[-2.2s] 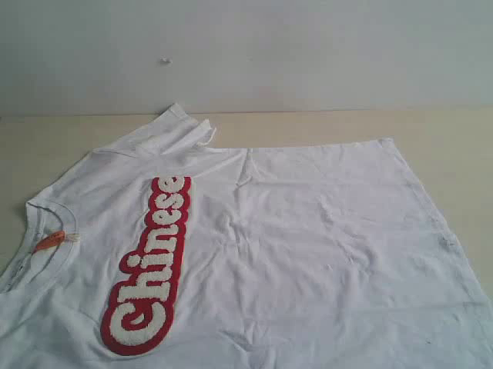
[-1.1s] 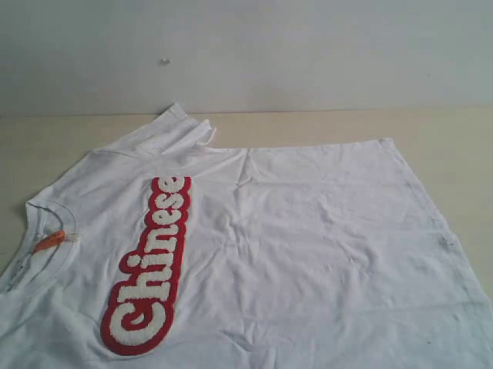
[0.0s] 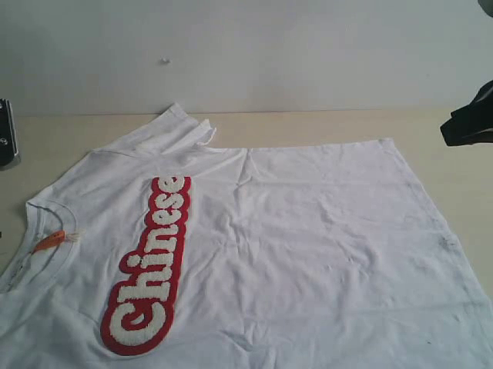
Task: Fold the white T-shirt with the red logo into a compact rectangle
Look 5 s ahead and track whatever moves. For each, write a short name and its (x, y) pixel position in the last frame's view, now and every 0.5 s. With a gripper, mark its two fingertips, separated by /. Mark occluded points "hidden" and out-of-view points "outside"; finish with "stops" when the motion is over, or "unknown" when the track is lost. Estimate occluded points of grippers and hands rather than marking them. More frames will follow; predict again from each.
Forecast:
robot's left gripper: outside outside (13, 215)/outside (24, 220)/(5, 248) (30, 226)/outside (41, 229)/(2, 287) (44, 216)/(10, 279) (43, 205)/(16, 268) (32, 219)/(4, 280) (33, 228)/(0, 287) (40, 237)/(8, 294)
robot's right gripper: (447, 135)/(447, 135) (444, 132)/(444, 132) (443, 131)/(443, 131) (443, 131)/(443, 131) (442, 128)/(442, 128) stops

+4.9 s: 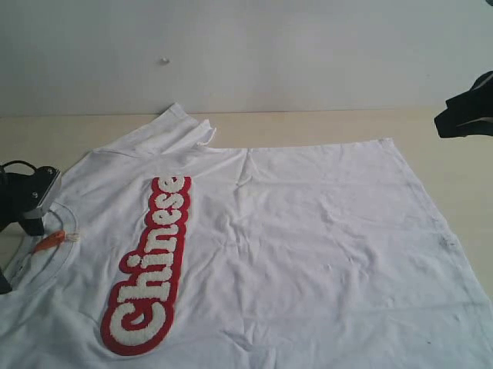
robot's left gripper: (40, 235)/(7, 293) (41, 233)/(10, 291) (40, 231)/(11, 290) (45, 239)/(9, 298) (44, 242)/(9, 299) stops
robot's right gripper: (440, 126)/(440, 126) (440, 126)/(440, 126) (440, 127)/(440, 127) (440, 128)/(440, 128) (440, 128)/(440, 128) (433, 125)/(434, 125) (434, 123)/(434, 123) (403, 146)/(453, 97) (475, 251)/(468, 180) (468, 242)/(440, 185) (457, 259)/(429, 207)

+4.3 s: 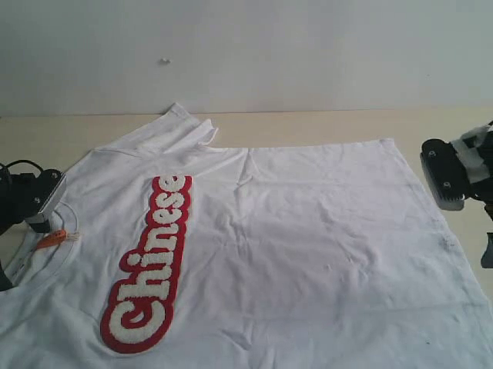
robot's right gripper: (486, 265)/(458, 200) (457, 260)/(427, 208) (451, 252)/(425, 201) (451, 256)/(425, 208) (456, 255)/(430, 207) (454, 255)/(433, 206) (464, 253)/(435, 205) (463, 253)/(434, 205) (450, 254)/(432, 206) (453, 247)/(432, 202) (446, 249)/(427, 204)

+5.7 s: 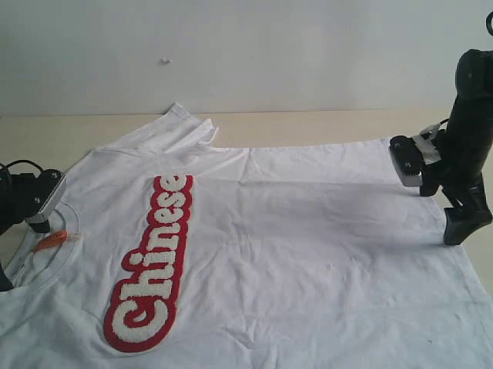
robot's right gripper: (451, 244)/(427, 197) (443, 244)/(422, 197) (442, 244)/(422, 197) (438, 238)/(419, 191) (445, 244)/(424, 197) (446, 247)/(425, 199) (438, 226)/(436, 222) stops

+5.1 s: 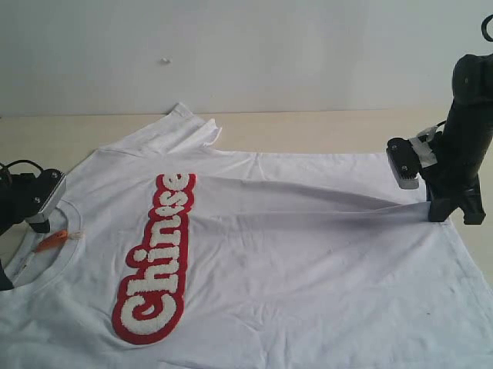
white T-shirt with red logo: (238, 258) (237, 258) (236, 259) (236, 259) (236, 259) (236, 259) (235, 258) (212, 228) (192, 178) (192, 133) (186, 135)
robot's left gripper: (48, 243)/(12, 300) (48, 245)/(12, 303) (33, 272)/(30, 276) (33, 273)/(30, 277) (35, 273)/(32, 277) (35, 272)/(33, 276) (34, 267)/(32, 271) outside outside outside outside
robot's right gripper: (438, 226)/(437, 223) (438, 226)/(437, 223) (438, 226)/(437, 223) (438, 226)/(437, 223) (438, 226)/(437, 223) (436, 226)/(434, 223) (433, 224)/(431, 221) (445, 131)/(444, 126) (467, 83)/(466, 78) outside (468, 18)/(468, 12)

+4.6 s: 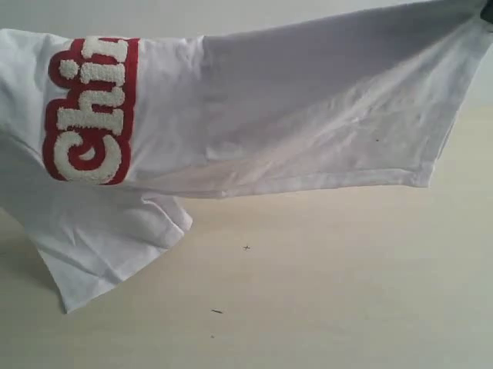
white T-shirt with red logo: (193, 125) (184, 137) (193, 138) (200, 160) (210, 176) (185, 170) (171, 166) (171, 165) (171, 166) (169, 171) (151, 223)
robot's left gripper: outside outside outside outside (3, 119)/(4, 123) outside/(17, 100) (82, 126)/(83, 126) (120, 219)/(120, 220) (117, 212)/(117, 212) (103, 238)/(103, 238) (64, 321)/(64, 321)
robot's right gripper: (487, 18)/(488, 12) (467, 24)/(468, 18) (478, 13)/(481, 8) (487, 23)/(491, 20) (427, 98)/(431, 95) (400, 61)/(425, 52) (379, 138)/(380, 137) (378, 133)/(394, 124) (363, 107)/(363, 106) (373, 96)/(377, 94) (345, 116)/(346, 116)

